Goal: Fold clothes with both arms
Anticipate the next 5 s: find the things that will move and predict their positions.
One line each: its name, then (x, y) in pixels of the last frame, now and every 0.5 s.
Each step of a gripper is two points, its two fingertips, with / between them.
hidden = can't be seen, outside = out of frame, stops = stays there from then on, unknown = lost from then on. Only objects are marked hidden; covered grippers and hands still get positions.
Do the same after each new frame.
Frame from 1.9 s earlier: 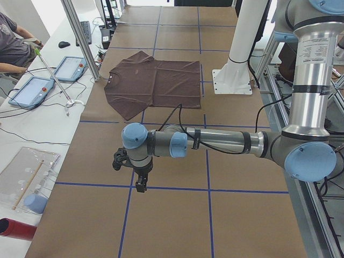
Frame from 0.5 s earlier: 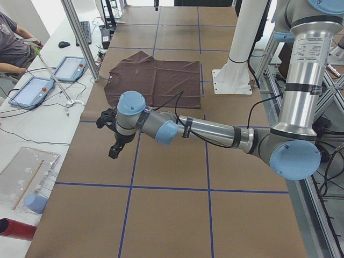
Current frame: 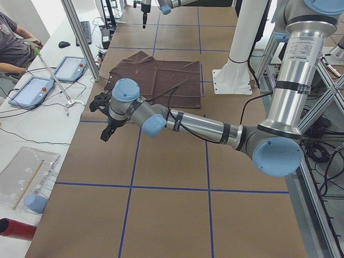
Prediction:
robot's left gripper: (106, 140)/(118, 126) (107, 135)/(118, 121) (106, 133)/(117, 119) (106, 133)/(117, 119) (106, 133)/(117, 119) (106, 133)/(116, 119) (105, 132)/(116, 118) (105, 133)/(116, 119) (104, 133)/(115, 119) (108, 125)/(116, 112) (120, 114)/(124, 102)
robot's right gripper: (146, 28)/(146, 24) (139, 45)/(140, 40) (139, 53)/(140, 48) (140, 55)/(141, 49) (141, 54)/(141, 52) (140, 53)/(140, 53) (136, 53)/(136, 53) (134, 62)/(134, 62) (138, 71)/(137, 70) (138, 65)/(138, 60) (144, 47)/(145, 43)

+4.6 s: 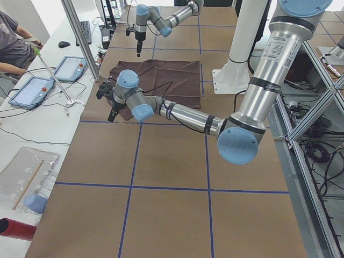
robot's left gripper: (111, 121)/(118, 108) (120, 114)/(124, 102) (120, 116)/(122, 105) (120, 113)/(123, 102) (121, 111)/(125, 100) (123, 114)/(126, 103) (125, 121)/(127, 111) (126, 122)/(128, 111) (125, 121)/(127, 111) (125, 118)/(126, 115) (126, 108)/(126, 107)
robot's right gripper: (139, 59)/(140, 53) (145, 46)/(146, 42) (146, 46)/(147, 42) (146, 46)/(147, 41) (146, 41)/(147, 36) (147, 37)/(147, 32) stops

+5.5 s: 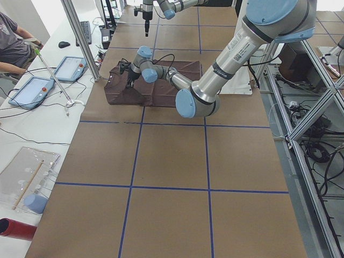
robot's left gripper: (127, 88)/(127, 88) (130, 83)/(130, 83) (132, 82)/(132, 78) (145, 88)/(146, 77) (154, 89)/(156, 78) (155, 90)/(158, 79) (155, 90)/(158, 79) (155, 91)/(158, 80) (155, 91)/(158, 80) (155, 90)/(158, 80) (157, 95)/(159, 84)
robot's right gripper: (147, 37)/(148, 33) (147, 38)/(148, 33) (148, 38)/(149, 34) (161, 43)/(163, 38) (182, 54)/(183, 49) (194, 63)/(195, 58) (196, 64)/(197, 58) (197, 64)/(198, 59) (198, 64)/(199, 61) (199, 63)/(199, 63) (197, 60)/(197, 60)

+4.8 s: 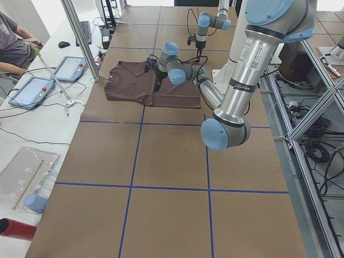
brown T-shirt: (153, 83) (154, 83) (154, 83) (154, 83) (154, 83) (154, 83) (154, 83) (160, 82) (166, 81) (169, 81) (165, 82)
robot's left gripper: (155, 91)/(157, 80) (168, 99)/(168, 88) (191, 105)/(188, 94) (197, 109)/(193, 99) (197, 112)/(194, 102) (198, 111)/(195, 102) (197, 110)/(196, 106) (197, 106)/(197, 106) (205, 94)/(205, 94) (216, 86)/(216, 86) (210, 86)/(210, 85)
robot's right gripper: (198, 62)/(198, 62) (197, 59)/(197, 59) (196, 58)/(196, 58) (196, 58)/(196, 58) (196, 58)/(196, 58) (196, 58)/(196, 58) (195, 58)/(195, 58) (195, 57)/(195, 57) (199, 52)/(199, 51) (210, 46)/(210, 46) (200, 47)/(200, 46)

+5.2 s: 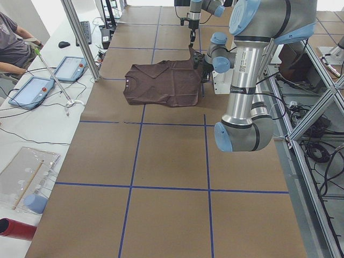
brown T-shirt: (164, 82) (159, 82) (155, 83) (152, 83) (150, 83) stops
robot's left gripper: (202, 83)/(202, 83) (180, 83)/(180, 83) (155, 85)/(155, 84) (139, 94)/(139, 94) (134, 99)/(134, 99) (132, 98)/(132, 97) (131, 98)/(131, 98) (130, 96)/(132, 89) (133, 90)/(135, 80) stops
robot's right gripper: (192, 47)/(192, 47) (167, 45)/(167, 45) (152, 50)/(152, 50) (145, 52)/(145, 52) (137, 53)/(137, 52) (134, 54)/(134, 54) (134, 55)/(134, 54) (139, 56)/(140, 52) (157, 59)/(159, 54) (167, 62)/(168, 58) (168, 63)/(168, 62)

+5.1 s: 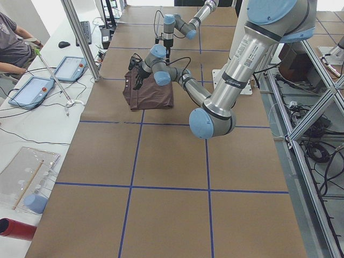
brown T-shirt: (149, 85) (151, 83) (163, 78) (175, 73) (179, 71) (179, 71) (179, 70) (178, 70) (175, 72) (168, 76) (161, 79)
robot's left gripper: (134, 89)/(136, 79) (136, 89)/(138, 79) (142, 88)/(145, 77) (160, 89)/(161, 79) (183, 92)/(181, 82) (188, 95)/(184, 85) (188, 94)/(185, 86) (188, 91)/(187, 90) (179, 90)/(179, 90) (155, 98)/(155, 98) (132, 95)/(132, 95)
robot's right gripper: (168, 63)/(168, 62) (172, 60)/(172, 60) (198, 52)/(198, 52) (207, 51)/(206, 49) (195, 47)/(193, 44) (187, 44)/(186, 41) (186, 44)/(185, 41) (186, 44)/(184, 41) (185, 44)/(184, 41) (184, 44)/(183, 41) (183, 46)/(182, 43)

